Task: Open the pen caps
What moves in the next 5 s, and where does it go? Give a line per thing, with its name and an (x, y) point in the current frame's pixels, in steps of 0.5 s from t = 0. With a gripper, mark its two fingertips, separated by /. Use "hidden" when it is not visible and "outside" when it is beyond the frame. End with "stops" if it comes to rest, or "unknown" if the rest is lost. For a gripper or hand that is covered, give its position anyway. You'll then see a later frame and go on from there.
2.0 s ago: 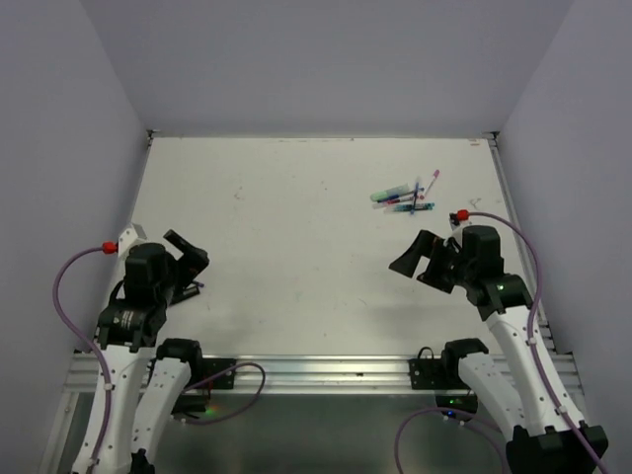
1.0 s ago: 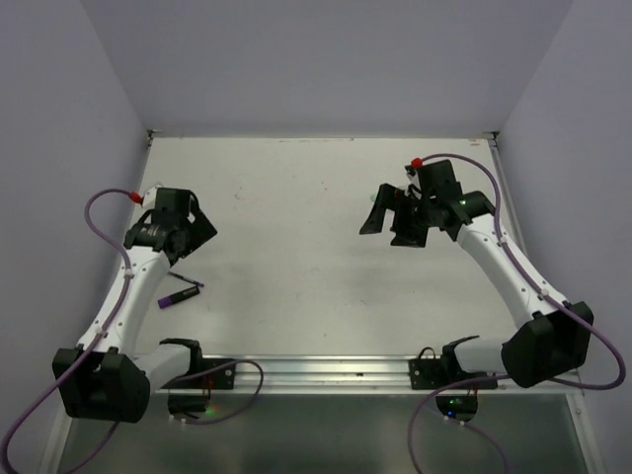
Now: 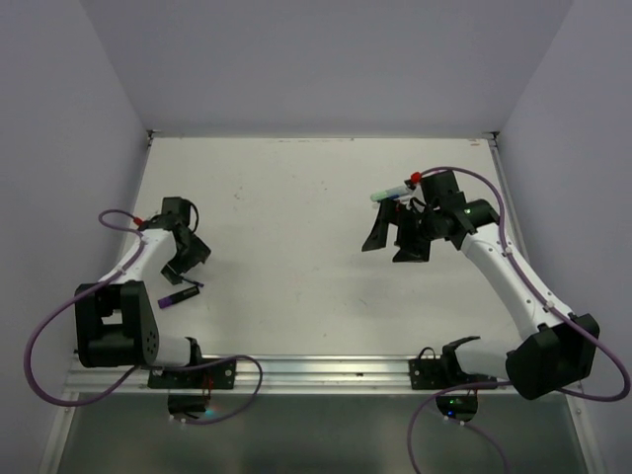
thin dark purple pen: (186, 279) (186, 279) (186, 279) (202, 254) (259, 213) (315, 242) (316, 246) (318, 250) (317, 254) (314, 251) (303, 253)
clear pen cap: hidden hidden hidden hidden (256, 193) (320, 215) (322, 220) (324, 226) (323, 230) (317, 226) (322, 213)
robot's left gripper: (181, 280)/(201, 262) (185, 283)/(201, 268) (190, 284)/(200, 274) (196, 272)/(196, 272) (276, 216)/(276, 216) (314, 258)/(314, 258) (316, 259)/(316, 259) (316, 262)/(316, 262) (316, 263)/(320, 261) (320, 261)/(320, 261) (314, 262)/(314, 262)
robot's right gripper: (364, 248)/(393, 258) (364, 251)/(392, 261) (365, 254)/(393, 263) (365, 250)/(394, 259) (353, 230)/(381, 241) (334, 220)/(353, 228) (324, 223)/(335, 228) (321, 225)/(322, 225) (318, 228)/(320, 229) (312, 228)/(313, 229) (312, 201)/(313, 202)

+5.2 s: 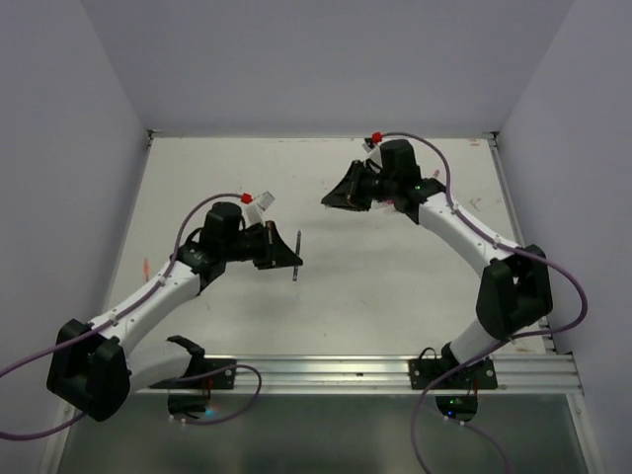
thin dark purple pen: (297, 256) (272, 269) (285, 268) (290, 266) (293, 266) stops
clear pen cap: (327, 205) (368, 263) (368, 270) stops
robot's left gripper: (301, 261)/(301, 261) (275, 276)/(275, 276) (288, 274)/(288, 274) (292, 271)/(292, 271) (291, 271)/(296, 270) (290, 271)/(299, 269) (270, 269)/(291, 267) (195, 253)/(216, 240) (184, 291)/(198, 273) (182, 310)/(189, 291) (183, 305)/(188, 287)
robot's right gripper: (324, 202)/(326, 203) (367, 263)/(369, 263) (366, 272)/(369, 272) (364, 272)/(369, 272) (358, 271)/(370, 272) (355, 271)/(370, 272) (352, 267)/(378, 269) (344, 250)/(370, 250) (332, 262)/(356, 261) (329, 265)/(353, 264) (329, 267)/(352, 266)

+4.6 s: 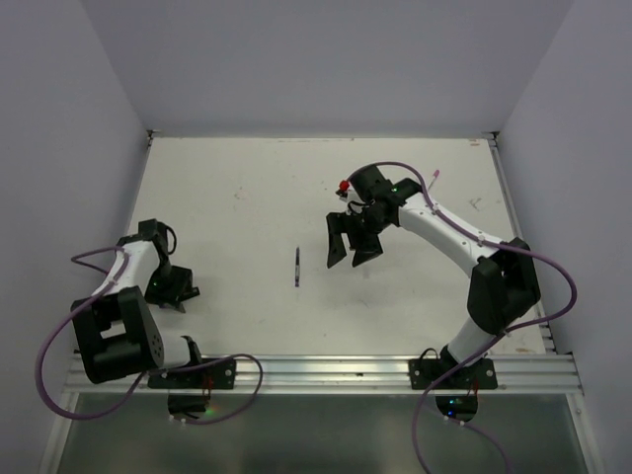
black highlighter with purple tip: (182, 296) (182, 296) (183, 295) (217, 266) (261, 246) (297, 252) (306, 252) (309, 253) (310, 251) stops
purple highlighter cap: (165, 302) (165, 302) hidden hidden hidden (296, 234) (306, 235) (310, 237) (311, 234) (313, 231) (315, 229)
robot's left gripper: (182, 310)/(189, 292) (183, 306)/(189, 287) (186, 302)/(189, 291) (207, 294)/(209, 290) (273, 251)/(277, 248) (299, 256)/(302, 255) (306, 258)/(310, 258) (310, 258)/(313, 257) (308, 262)/(316, 261) (319, 260)/(325, 261) (323, 257)/(325, 257)
robot's right gripper: (329, 265)/(352, 264) (329, 268)/(352, 266) (329, 268)/(352, 266) (331, 267)/(354, 265) (318, 253)/(339, 255) (303, 230)/(318, 233) (304, 231)/(314, 234) (304, 236)/(308, 236) (303, 240)/(307, 241) (305, 232)/(307, 234) (308, 227)/(310, 229)

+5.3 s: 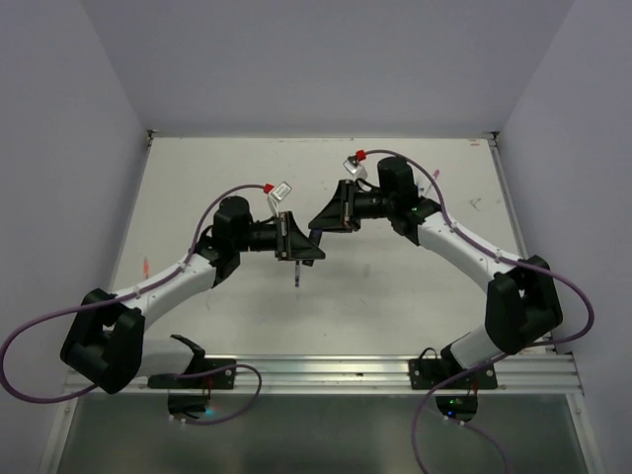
black highlighter with purple tip: (312, 247) (312, 237) (301, 236) (274, 254) (276, 256) (285, 261) stops
purple highlighter cap: (317, 229) (334, 188) (361, 204) (384, 258) (385, 260) (385, 268) (383, 270) (378, 269) (375, 269) (375, 269) hidden
robot's left gripper: (322, 255)/(324, 254) (322, 247)/(323, 247) (305, 245)/(308, 245) (272, 268)/(275, 267) (280, 267)/(284, 267) (284, 268)/(289, 267) (284, 268)/(294, 266) (257, 274)/(273, 270) (226, 280)/(243, 273) (173, 285)/(188, 271) (134, 284)/(148, 268)
robot's right gripper: (311, 225)/(313, 227) (328, 183)/(330, 186) (360, 212)/(364, 214) (380, 256)/(384, 257) (381, 258)/(385, 259) (380, 270)/(385, 271) (379, 271)/(383, 272) (374, 270)/(380, 271) (365, 266)/(384, 271) (354, 262)/(377, 265) (348, 275)/(371, 276)

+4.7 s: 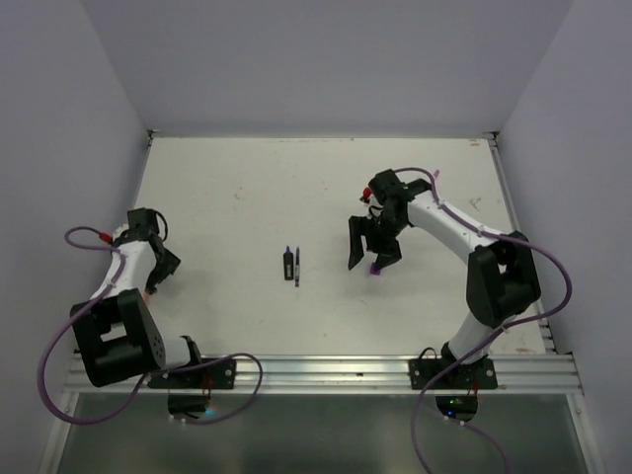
thin orange pen: (147, 281) (147, 281) (147, 281) (163, 277) (191, 270) (261, 256) (301, 250) (312, 251) (315, 253) stops
translucent pale orange pen cap: hidden hidden hidden hidden hidden (296, 223) (304, 225) (315, 227) stops
robot's left gripper: (154, 290)/(169, 274) (141, 284)/(154, 270) (144, 286)/(157, 273) (152, 276)/(155, 273) (191, 254)/(191, 254) (280, 234)/(280, 234) (308, 243)/(308, 243) (314, 243)/(314, 243) (316, 244)/(316, 244) (321, 250)/(323, 249) (322, 250)/(322, 250)
robot's right gripper: (350, 267)/(373, 270) (346, 276)/(369, 277) (345, 274)/(368, 276) (343, 271)/(365, 273) (340, 267)/(361, 271) (319, 241)/(338, 247) (307, 222)/(320, 228) (309, 225)/(315, 228) stops

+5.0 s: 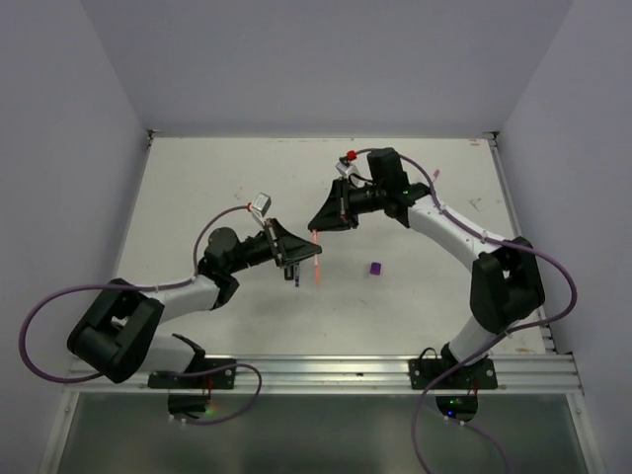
thin orange pen: (316, 258) (317, 263) (288, 272) (266, 279) (273, 276) (279, 273) stops
translucent pale orange pen cap: (314, 230) (322, 203) (356, 233) (384, 259) (386, 264) (388, 269) stops
robot's left gripper: (322, 250)/(322, 250) (325, 250)/(325, 250) (273, 262)/(273, 262) (268, 271)/(268, 271) (280, 265)/(280, 265) (280, 264)/(283, 264) (278, 264)/(286, 263) (269, 268)/(280, 267) (266, 266)/(278, 264) (268, 254)/(281, 253) (270, 252)/(282, 251)
robot's right gripper: (310, 225)/(311, 227) (318, 196)/(319, 197) (368, 250)/(371, 251) (383, 255)/(386, 256) (388, 263)/(391, 263) (387, 267)/(389, 268) (385, 268)/(388, 269) (383, 267)/(389, 268) (378, 259)/(397, 263) (382, 207)/(407, 213) (405, 192)/(418, 195)

